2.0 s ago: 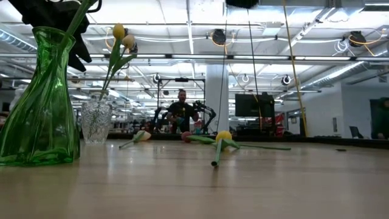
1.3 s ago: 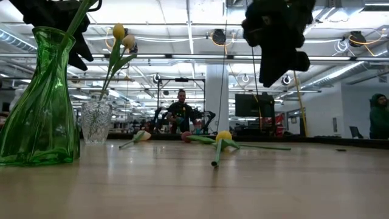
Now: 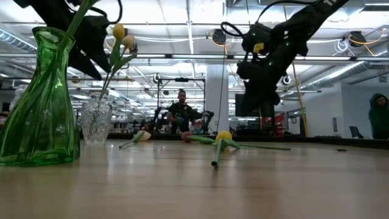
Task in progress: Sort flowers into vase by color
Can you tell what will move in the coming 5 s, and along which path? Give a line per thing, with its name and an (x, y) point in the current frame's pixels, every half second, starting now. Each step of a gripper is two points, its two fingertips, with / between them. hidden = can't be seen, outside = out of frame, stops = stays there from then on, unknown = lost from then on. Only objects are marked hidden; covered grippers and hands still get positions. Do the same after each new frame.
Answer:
pale yellow tulip: (110, 71) (116, 73) (122, 76) (123, 76) (118, 74) (112, 72) stops
peach tulip: (113, 75) (118, 77) (123, 78) (125, 78) (120, 77) (116, 75) stops
robot's left gripper: (101, 79)/(110, 72) (122, 90)/(133, 83) (152, 83)/(162, 76) (143, 67)/(153, 60) (127, 44)/(135, 33) (112, 9)/outside (121, 24)/(131, 21) (120, 62)/(130, 59) (109, 92)/(120, 92) (104, 90)/(114, 90) (112, 40)/(122, 37)
robot's right gripper: (240, 113)/(242, 115) (239, 113)/(242, 115) (239, 113)/(242, 115) (239, 113)/(242, 115) (237, 111)/(239, 113) (237, 111)/(239, 113) (236, 111)/(239, 113) (236, 110)/(240, 113) (236, 110)/(240, 113) (231, 106)/(235, 109) (223, 100)/(226, 103)

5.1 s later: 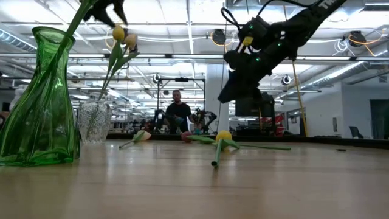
peach tulip: (137, 138) (137, 138) (137, 138) (143, 139) (162, 138) (169, 138) (169, 138) (169, 138) (169, 138) (169, 138) (166, 131)
bright yellow tulip with curved stem: (223, 145) (223, 145) (223, 145) (223, 145) (223, 145) (223, 145) (223, 145) (223, 145) (223, 145) (223, 145) (236, 143)
robot's left gripper: (116, 30)/(125, 25) (124, 3)/outside outside outside outside outside outside stops
robot's right gripper: (218, 100)/(220, 102) (163, 97)/(163, 97) (123, 120)/(123, 120) (144, 151)/(144, 151) (201, 133)/(201, 133) (174, 99)/(174, 100) (159, 123)/(167, 126) (157, 133)/(167, 132) (168, 139)/(176, 137) (177, 143)/(181, 142) (189, 137)/(189, 137)

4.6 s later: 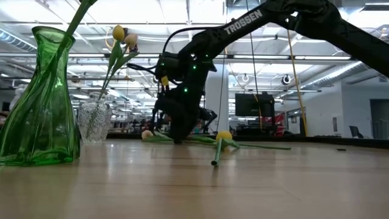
peach tulip: (169, 138) (167, 127) (198, 81) (227, 33) (215, 5) (203, 5) (202, 7) (202, 7) hidden hidden (97, 39)
bright yellow tulip with curved stem: (223, 145) (238, 143) (242, 147) stops
robot's left gripper: outside outside (111, 1)/outside outside outside outside outside outside outside outside (103, 14)/(103, 14)
robot's right gripper: (178, 145)/(180, 145) (190, 125)/(190, 125) (213, 81)/(213, 81) (230, 34)/(230, 34) outside outside outside outside outside/(215, 2) (226, 20)/(229, 29) (219, 30)/(223, 38)

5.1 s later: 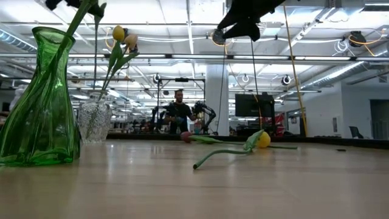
peach tulip: (97, 39) (95, 44) (98, 57) (99, 64) (106, 68) (112, 71) stops
dark pink tulip: (226, 142) (226, 142) (226, 142) (226, 142) (226, 142) (226, 142) (226, 142) (226, 142) (226, 142) (222, 120) (244, 32)
robot's left gripper: (101, 16)/(101, 16) (99, 25)/(99, 24) (103, 43)/(104, 43) (104, 49)/(105, 48) (99, 54)/(105, 49) (87, 59)/(93, 53) (101, 14)/(103, 2) (105, 5)/outside (107, 3)/outside (111, 11)/(114, 1) (116, 15)/(120, 5)
robot's right gripper: (218, 29)/(222, 37) (216, 26)/(220, 35) (214, 21)/(218, 30) (213, 19)/(217, 28) (212, 18)/(217, 28) (213, 19)/(217, 29) (240, 71)/(246, 76) (213, 112)/(218, 115) (204, 147)/(211, 147) (212, 135)/(213, 135) (239, 43)/(239, 43)

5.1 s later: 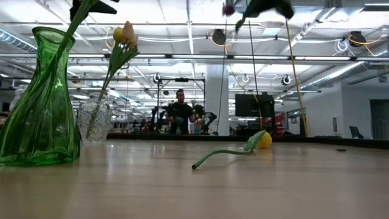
robot's left gripper: (117, 13)/(119, 2) outside outside outside outside outside outside outside outside outside outside
robot's right gripper: (244, 22)/(244, 22) outside outside outside outside outside outside outside outside outside outside

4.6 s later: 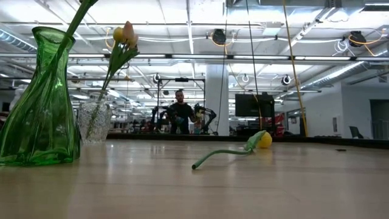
dark pink tulip: hidden hidden hidden hidden hidden hidden hidden (58, 21) (51, 34) (48, 44) (48, 46)
robot's right gripper: outside outside outside outside/(283, 3) (269, 2)/(276, 12) outside/(273, 9) outside/(272, 5) outside/(270, 6) outside/(265, 1) outside outside

